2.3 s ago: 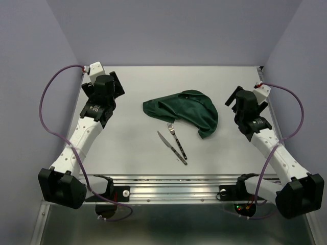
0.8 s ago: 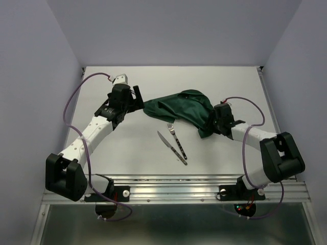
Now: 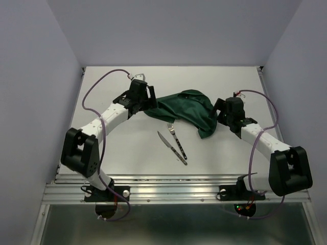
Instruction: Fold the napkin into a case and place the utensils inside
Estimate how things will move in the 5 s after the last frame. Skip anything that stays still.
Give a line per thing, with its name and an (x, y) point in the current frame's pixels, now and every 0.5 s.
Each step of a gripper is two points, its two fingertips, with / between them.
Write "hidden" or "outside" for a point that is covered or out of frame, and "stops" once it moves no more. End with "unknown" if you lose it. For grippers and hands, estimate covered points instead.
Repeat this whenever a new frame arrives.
dark green napkin: (184, 109) (184, 109) (175, 98) (154, 63) (146, 77) (139, 92) (133, 102) stops
table knife: (172, 148) (172, 148) (172, 148) (172, 148) (172, 148) (172, 148) (174, 146) (186, 138) (205, 128) (212, 125) (211, 124)
metal fork: (177, 141) (177, 141) (177, 141) (177, 141) (177, 141) (177, 141) (177, 141) (187, 138) (210, 138) (224, 142) (224, 142)
robot's left gripper: (140, 106)/(155, 104) (149, 109)/(159, 107) (154, 93)/(154, 93) (116, 46)/(116, 46) (133, 79)/(133, 79) stops
robot's right gripper: (209, 113)/(223, 120) (206, 125)/(218, 131) (204, 112)/(204, 112) (197, 48)/(202, 50) (185, 101)/(198, 103) (169, 142)/(182, 134) (171, 147)/(182, 140) (186, 137)/(195, 135) (207, 126)/(215, 128) (210, 125)/(215, 126) (210, 124)/(223, 125)

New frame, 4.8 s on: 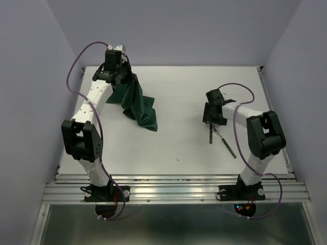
dark green napkin: (134, 102) (135, 102) (136, 102) (137, 103) (139, 103) stops
table knife: (211, 124) (211, 124) (210, 124) (210, 124) (211, 125) (212, 124) (220, 117) (221, 115) (220, 118) (219, 122) (222, 130)
metal fork: (224, 142) (225, 142) (230, 140) (234, 138) stops
robot's left gripper: (135, 78)/(135, 78) (135, 78)/(135, 78) (137, 78)/(137, 78) (138, 78)/(138, 78) (142, 80)/(142, 80) stops
robot's right gripper: (208, 122)/(220, 124) (201, 125)/(205, 125) (206, 134)/(211, 135) (221, 130)/(225, 131) (224, 128)/(231, 130) (203, 128)/(211, 129) (210, 110)/(217, 112) (219, 110)/(226, 113) (209, 114)/(216, 116) (201, 116)/(209, 116) (208, 130)/(217, 131)

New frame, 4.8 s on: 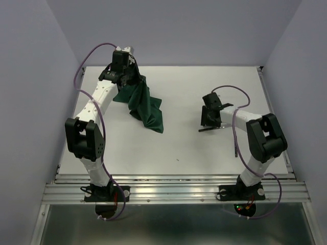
dark green napkin: (141, 104) (141, 104) (141, 104) (144, 103) (145, 103) (149, 92) (155, 70) (159, 83) (157, 96) stops
table knife: (220, 128) (227, 135) (235, 137) stops
robot's left gripper: (143, 80)/(143, 80) (144, 81)/(144, 81) (144, 81)/(144, 81) (147, 79)/(147, 79) (146, 79)/(146, 79) (143, 80)/(143, 80) (129, 42)/(129, 42) (124, 66)/(131, 64) (118, 97)/(128, 94) (113, 131)/(120, 126) (112, 136)/(118, 129)
robot's right gripper: (205, 126)/(213, 127) (218, 131)/(226, 134) (225, 128)/(234, 131) (212, 124)/(225, 126) (164, 129)/(176, 127) (165, 124)/(165, 124) (189, 55)/(189, 55) (206, 81)/(208, 81) (204, 121)/(214, 123) (197, 123)/(211, 125) (194, 123)/(209, 126)

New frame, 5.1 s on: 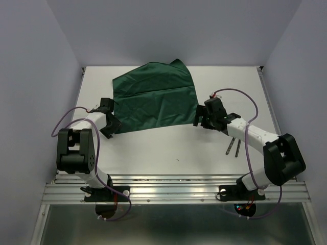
dark green napkin: (156, 98) (156, 98) (156, 98) (156, 98) (156, 96) (157, 91) (157, 79) (160, 86) (163, 104) (166, 119) (167, 108)
robot's left gripper: (112, 136)/(119, 130) (116, 129)/(118, 127) (118, 127)/(118, 127) (117, 125)/(117, 125) (117, 125)/(117, 125) (116, 116)/(116, 116) (93, 53)/(93, 53) (77, 44)/(77, 44) (86, 52)/(86, 52) (115, 82)/(115, 82) (123, 78)/(123, 78)
robot's right gripper: (195, 122)/(209, 125) (196, 123)/(209, 125) (196, 127)/(206, 130) (194, 118)/(202, 120) (196, 116)/(202, 118) (200, 109)/(200, 109) (227, 60)/(227, 60) (258, 53)/(258, 53) (248, 55)/(248, 55) (216, 79)/(216, 79) (212, 77)/(212, 77)

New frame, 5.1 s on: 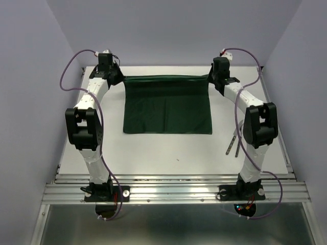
dark green napkin: (167, 105) (168, 112) (168, 115) (168, 115) (168, 115) (168, 115) (170, 116) (170, 117) (170, 117) (170, 117) (172, 116)
robot's left gripper: (123, 79)/(123, 79) (120, 98)/(120, 98) (122, 117)/(122, 117) (123, 119)/(123, 119) (123, 119)/(123, 119) (123, 119)/(123, 119) (125, 122)/(125, 122) (120, 133)/(132, 125) (127, 117)/(134, 114) (139, 103)/(142, 102) (138, 99)/(141, 97)
robot's right gripper: (212, 76)/(212, 76) (212, 101)/(212, 101) (211, 124)/(211, 124) (209, 125)/(209, 125) (210, 124)/(210, 124) (212, 124)/(212, 124) (214, 122)/(214, 122) (212, 126)/(220, 129) (211, 124)/(215, 125) (203, 105)/(205, 106) (204, 99)/(207, 99)

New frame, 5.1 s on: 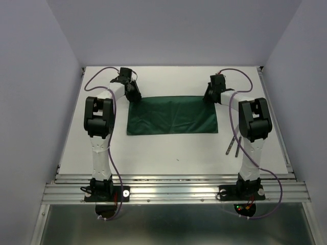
dark green napkin: (172, 115) (171, 116) (170, 123) (169, 133) stops
robot's left gripper: (137, 100)/(140, 98) (135, 98)/(139, 97) (132, 108)/(135, 107) (143, 108)/(147, 106) (160, 113)/(162, 112) (164, 111)/(165, 110) (164, 111)/(165, 110) (168, 108)/(169, 108) (164, 113)/(165, 113) (159, 111)/(160, 110) (158, 110)/(159, 110)
robot's right gripper: (205, 99)/(207, 99) (205, 99)/(207, 99) (204, 108)/(206, 109) (200, 116)/(203, 116) (177, 114)/(177, 114) (173, 112)/(173, 112) (174, 112)/(174, 112) (170, 110)/(170, 111) (173, 116)/(173, 116) (187, 115)/(188, 115) (208, 113)/(209, 113)

